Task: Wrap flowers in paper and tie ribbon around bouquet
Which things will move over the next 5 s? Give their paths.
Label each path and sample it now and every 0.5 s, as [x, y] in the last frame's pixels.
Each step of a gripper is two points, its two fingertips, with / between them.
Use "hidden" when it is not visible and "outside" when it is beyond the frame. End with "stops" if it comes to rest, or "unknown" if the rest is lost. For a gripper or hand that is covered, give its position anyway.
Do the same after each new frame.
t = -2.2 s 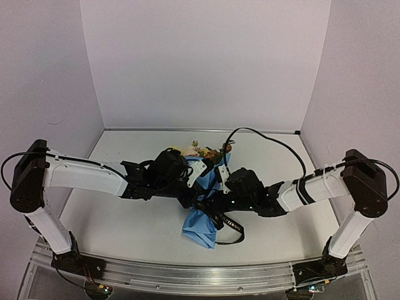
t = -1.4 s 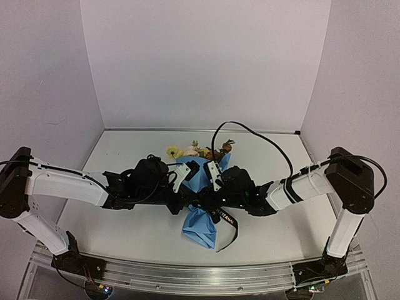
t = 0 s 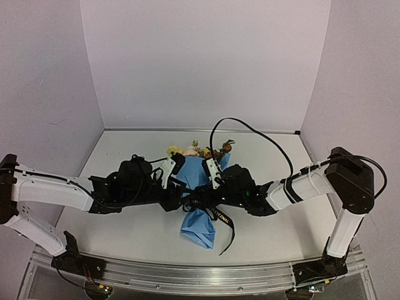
robot's left gripper: [185, 185]/[194, 193] [176, 187]/[181, 190] [184, 196]/[188, 198] [185, 194]/[189, 197] [185, 192]/[191, 197] [184, 194]/[190, 197] [187, 196]/[191, 199] [187, 197]/[188, 197] [190, 192]/[191, 192] [187, 197]/[191, 200] [178, 186]/[187, 192]
robot's right gripper: [197, 190]/[197, 190] [196, 191]/[196, 191] [194, 193]/[194, 193] [192, 191]/[192, 191] [192, 192]/[193, 192] [192, 193]/[192, 193] [189, 194]/[189, 194] [188, 195]/[188, 195] [185, 192]/[185, 192] [187, 189]/[187, 189] [187, 189]/[187, 189]

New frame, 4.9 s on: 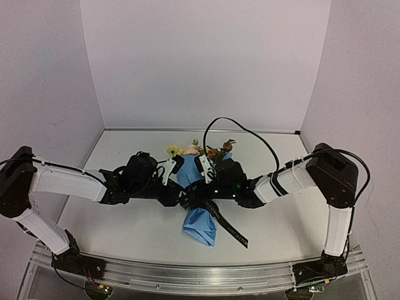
robot's left gripper: [181, 189]/[189, 194] [171, 186]/[178, 189] [175, 187]/[182, 194] [177, 189]/[182, 199] [183, 189]/[186, 199] [183, 196]/[185, 200] [185, 197]/[185, 198] [183, 196]/[183, 196] [184, 193]/[184, 193] stops
robot's right gripper: [187, 189]/[187, 189] [187, 189]/[187, 189] [186, 190]/[186, 190] [185, 191]/[185, 191] [184, 192]/[184, 192] [184, 193]/[184, 193] [184, 192]/[188, 192] [200, 195]/[205, 195] [214, 209]/[222, 206] [209, 205]/[218, 201] [200, 197]/[210, 194]

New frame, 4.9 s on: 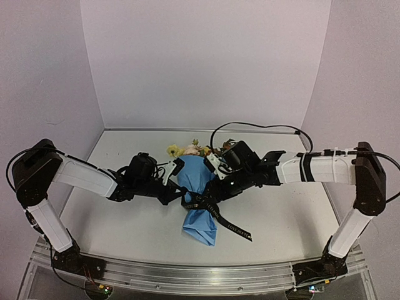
robot's right gripper: [202, 198]/[212, 195] [203, 199]/[213, 196] [217, 204]/[230, 200] [223, 200]/[239, 197] [219, 196]/[234, 195] [220, 218]/[234, 213] [229, 228]/[240, 218] [233, 238]/[240, 231] [237, 219]/[237, 219] [229, 233]/[236, 224] [214, 223]/[222, 215]

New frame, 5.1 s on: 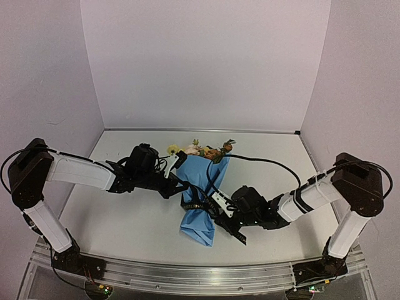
black ribbon with gold lettering: [208, 209] [208, 209] [208, 210] [209, 210] [210, 198] [209, 201] stops
robot's right gripper: [216, 221]/[220, 216] [221, 220]/[222, 218] [221, 226]/[225, 222] [228, 221]/[228, 221] [221, 181]/[221, 181] [222, 193]/[226, 190] [229, 191]/[236, 186] [230, 203]/[237, 198] [218, 215]/[224, 206] [215, 216]/[220, 207] [214, 214]/[216, 210]

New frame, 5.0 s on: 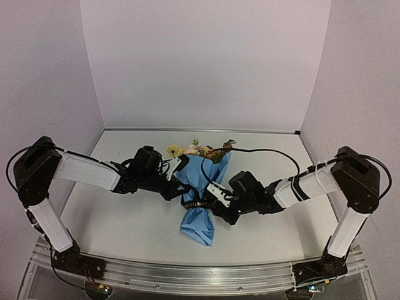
black ribbon with gold lettering: [209, 201] [209, 202] [206, 202] [201, 202] [198, 203] [198, 209] [197, 211] [198, 211] [199, 213] [200, 215] [200, 216]
robot's left gripper: [188, 190]/[188, 190] [181, 196]/[182, 196] [175, 195]/[175, 195] [164, 197]/[164, 197] [157, 195]/[157, 195] [152, 199]/[152, 199] [150, 199]/[150, 199] [156, 196]/[156, 196] [150, 195]/[158, 195] [147, 192]/[157, 192] [148, 193]/[157, 192]
robot's right gripper: [215, 213]/[216, 211] [230, 212]/[230, 212] [234, 222]/[234, 222] [213, 230]/[213, 230] [228, 226]/[228, 226] [240, 232]/[240, 232] [232, 242]/[232, 242] [226, 242]/[239, 231] [234, 227]/[246, 219] [220, 216]/[229, 212] [217, 213]/[220, 211]

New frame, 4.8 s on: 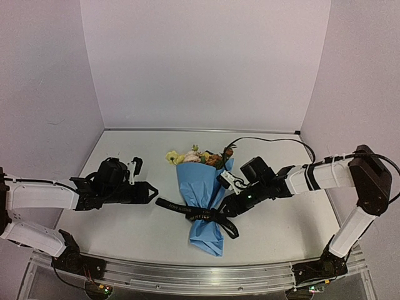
robot's left gripper: [148, 193]/[157, 192] [150, 194]/[158, 193] [151, 194]/[159, 193] [152, 195]/[160, 194] [153, 195]/[161, 194] [155, 197]/[163, 196] [156, 198]/[163, 197] [157, 199]/[164, 198] [160, 193]/[167, 192] [177, 192]/[185, 194] [192, 207]/[198, 214]
robot's right gripper: [217, 214]/[223, 211] [219, 215]/[221, 215] [216, 218]/[223, 215] [218, 220]/[221, 219] [224, 220]/[224, 220] [224, 237]/[224, 237] [230, 229]/[239, 223] [234, 217]/[243, 214] [240, 235]/[248, 229] [243, 230]/[244, 230] [241, 223]/[248, 219]

